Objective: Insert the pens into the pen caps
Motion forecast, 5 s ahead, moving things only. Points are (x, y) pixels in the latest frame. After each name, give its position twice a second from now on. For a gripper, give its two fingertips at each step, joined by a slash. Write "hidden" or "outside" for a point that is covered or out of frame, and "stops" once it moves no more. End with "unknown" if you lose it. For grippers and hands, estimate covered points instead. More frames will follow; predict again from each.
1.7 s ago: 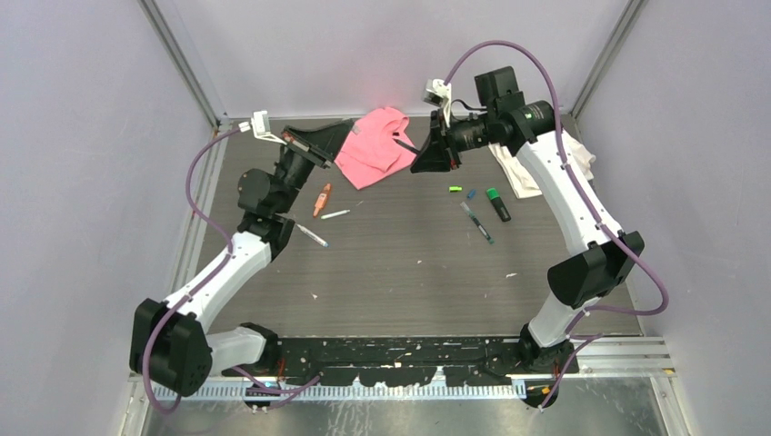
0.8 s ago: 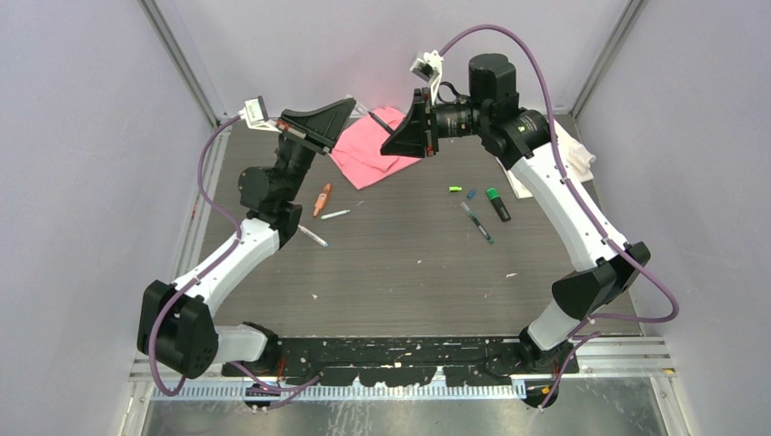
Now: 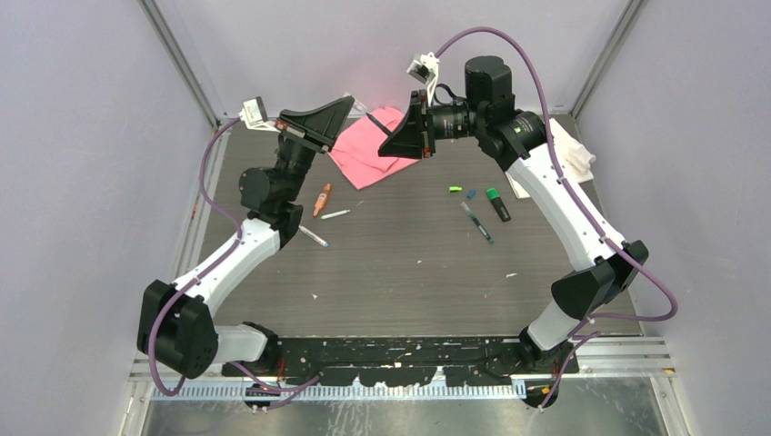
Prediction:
black pen: (389, 133) (388, 133) (387, 132) (386, 131) (385, 130) (385, 134) (386, 141) (388, 150) (389, 151) (386, 147) (379, 139)
clear pen cap: (357, 104) (357, 103) (357, 103) (357, 105) (358, 106) (362, 109) (366, 114) (369, 122) (366, 129) (361, 132) (353, 121)
robot's left gripper: (351, 96)/(351, 96) (353, 96)/(353, 97) (349, 95)/(349, 95) (350, 97)/(350, 97) (352, 98)/(351, 98) (356, 100)/(355, 100) (366, 103)/(366, 104) (368, 115)/(368, 115) (364, 123)/(365, 123) (359, 124)/(360, 124) (347, 114)/(348, 113)
robot's right gripper: (378, 152)/(379, 149) (376, 151)/(377, 148) (377, 154)/(378, 151) (376, 150)/(377, 148) (374, 150)/(375, 147) (372, 150)/(373, 147) (373, 157)/(374, 155) (378, 169)/(379, 166) (381, 170)/(382, 167) (379, 167)/(380, 164) (367, 157)/(368, 155)

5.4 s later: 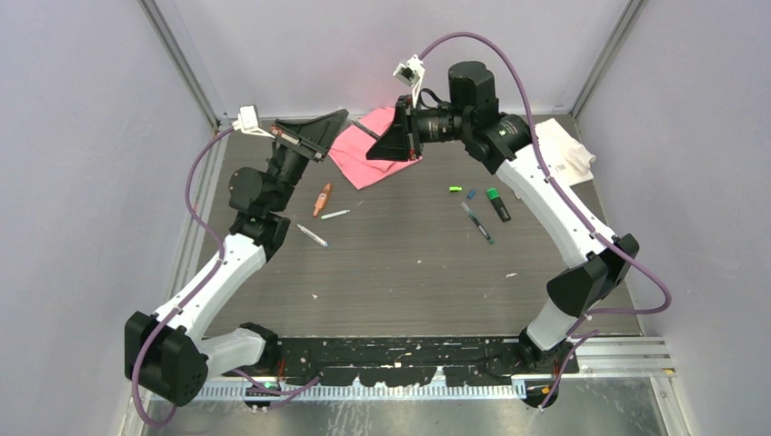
black pen: (378, 139) (378, 140) (379, 140) (381, 138) (383, 135) (388, 140) (394, 145) (397, 153) (397, 152) (398, 143) (399, 136)
clear pen cap: (352, 119) (352, 120) (353, 121) (357, 120) (360, 118) (368, 122) (375, 126) (382, 132) (385, 126) (389, 114) (392, 104)
robot's left gripper: (346, 112)/(346, 111) (344, 112)/(344, 111) (345, 116)/(345, 115) (353, 114)/(353, 113) (360, 112)/(360, 111) (369, 113)/(370, 112) (377, 115)/(378, 114) (380, 126)/(381, 124) (392, 139)/(395, 134) (374, 141)/(380, 137) (384, 118)/(390, 120)
robot's right gripper: (366, 156)/(367, 153) (366, 157)/(367, 155) (366, 158)/(367, 155) (367, 157)/(368, 154) (370, 150)/(371, 148) (375, 150)/(376, 149) (380, 150)/(382, 149) (381, 166)/(383, 164) (381, 155)/(382, 153) (380, 149)/(380, 147) (380, 148)/(380, 146)

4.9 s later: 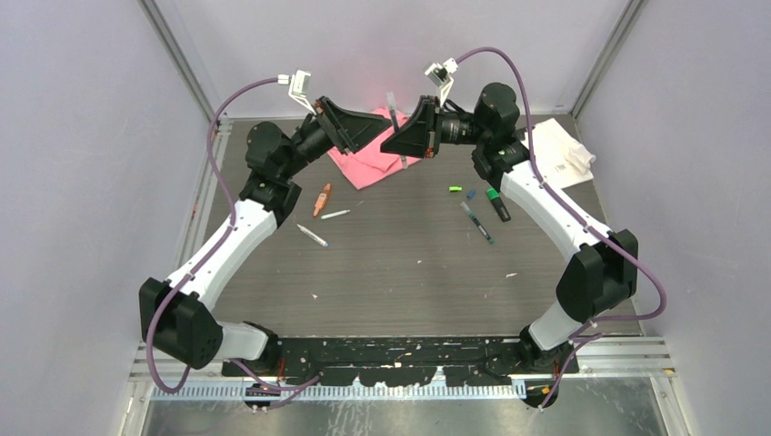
black pen: (399, 136) (399, 136) (400, 134) (399, 129) (397, 126) (395, 128) (394, 132) (393, 135) (395, 129) (401, 114) (406, 101)
clear pen cap: (392, 104) (392, 102) (392, 100) (389, 96) (386, 92) (383, 97) (382, 102) (381, 107) (380, 103) (381, 94) (382, 84)
robot's left gripper: (385, 118)/(391, 120) (400, 123)/(402, 124) (400, 119)/(401, 119) (396, 109)/(397, 110) (396, 111)/(397, 111) (364, 111)/(374, 114) (372, 90)/(381, 90) (385, 88)/(389, 88) (391, 90)/(393, 90) (384, 80)/(386, 79) (393, 78)/(396, 78)
robot's right gripper: (380, 148)/(380, 146) (380, 148)/(380, 147) (381, 150)/(380, 145) (377, 151)/(377, 146) (375, 148)/(375, 146) (376, 153)/(376, 151) (376, 155)/(375, 153) (374, 158)/(373, 156) (377, 154)/(377, 152) (376, 138)/(375, 136) (387, 124)/(386, 121)

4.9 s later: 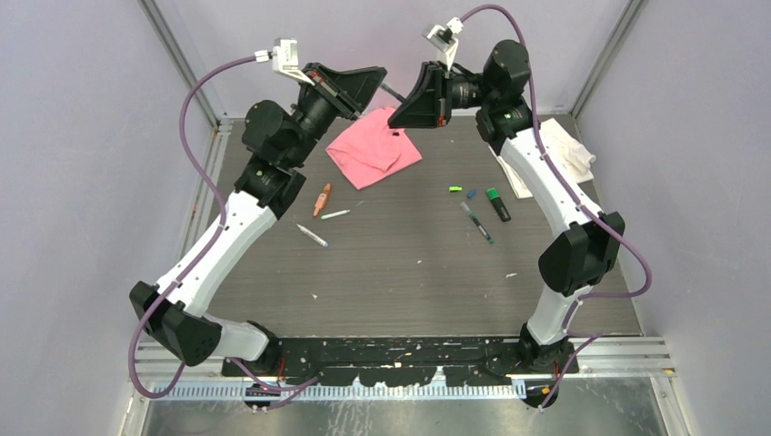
black pen: (406, 101) (403, 112) (395, 152) (435, 171) (481, 202) (480, 211) (478, 216) stops
clear pen cap: (382, 84) (380, 96) (373, 138) (418, 156) (469, 190) (470, 198) (466, 203) stops
robot's left gripper: (390, 78)/(393, 77) (376, 95)/(377, 93) (358, 130)/(365, 118) (323, 171)/(343, 163) (327, 191)/(347, 181) (329, 193)/(349, 183) (329, 194)/(351, 185) (322, 215)/(349, 211) (314, 223)/(330, 217) (306, 238)/(321, 228) (309, 239)/(314, 236)
robot's right gripper: (386, 123)/(385, 122) (382, 145)/(381, 144) (386, 176)/(386, 174) (447, 200)/(449, 199) (481, 223)/(484, 223) (484, 227)/(491, 225) (482, 213)/(491, 212) (471, 196)/(479, 196) stops

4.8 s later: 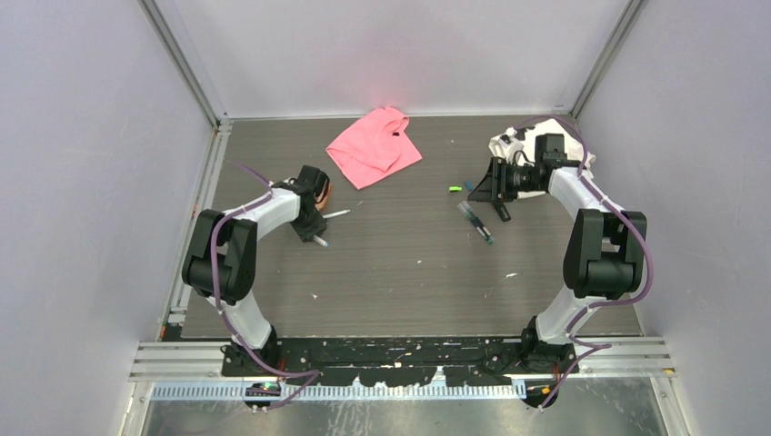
white marker with blue end: (311, 235) (307, 239) (335, 214) (379, 174) (390, 163) (395, 157) (392, 158) (387, 163) (379, 171) (371, 179) (368, 179)
robot's left gripper: (310, 239)/(317, 234) (307, 242)/(310, 240) (331, 213)/(334, 211) (382, 172)/(383, 170) (398, 164)/(399, 163) (398, 163)/(399, 161) (397, 161)/(398, 160) (392, 167)/(393, 165) (376, 175)/(378, 174) (369, 182)/(371, 181) (368, 183)/(370, 181)
robot's right gripper: (469, 198)/(477, 199) (469, 198)/(476, 199) (449, 200)/(454, 201) (418, 203)/(422, 204) (402, 173)/(405, 177) (397, 173)/(398, 177) (392, 186)/(395, 189) (410, 194)/(416, 194) (466, 192)/(473, 189) (469, 182)/(475, 180) (465, 186)/(470, 184)

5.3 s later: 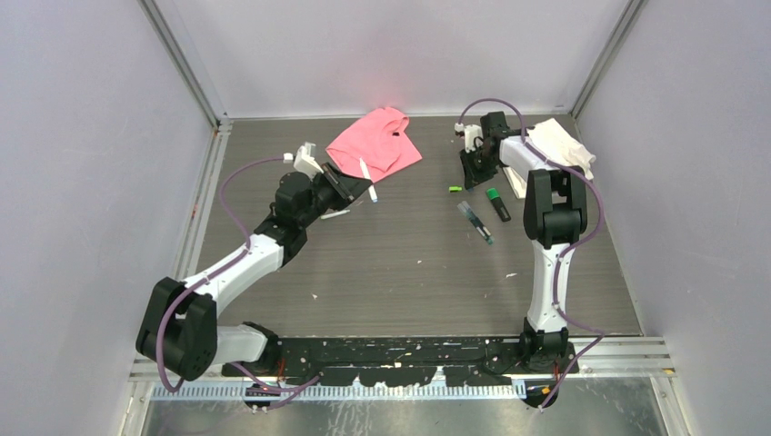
white marker with blue end: (367, 179) (349, 175) (337, 184) (323, 199) (313, 209) (338, 191) (359, 176) (379, 175) (396, 174) (402, 189) (406, 202)
blue pen cap: (469, 188) hidden hidden hidden hidden hidden (399, 238) stops
robot's left gripper: (367, 182)/(369, 181) (351, 178)/(353, 177) (321, 191)/(324, 190) (310, 209)/(312, 209) (316, 213)/(318, 212) (345, 205)/(347, 205) (361, 174)/(363, 175) (384, 176)/(386, 177) (398, 176)/(400, 177) (388, 176)/(398, 184) (394, 181)/(407, 197)
robot's right gripper: (466, 188)/(470, 186) (463, 177)/(465, 174) (427, 226)/(423, 224) (403, 240)/(398, 238) (406, 236)/(393, 229) (425, 222)/(423, 204) (400, 212)/(407, 195) (389, 219)/(396, 201) (385, 201)/(388, 194) (391, 209)/(391, 206) (401, 230)/(401, 227)

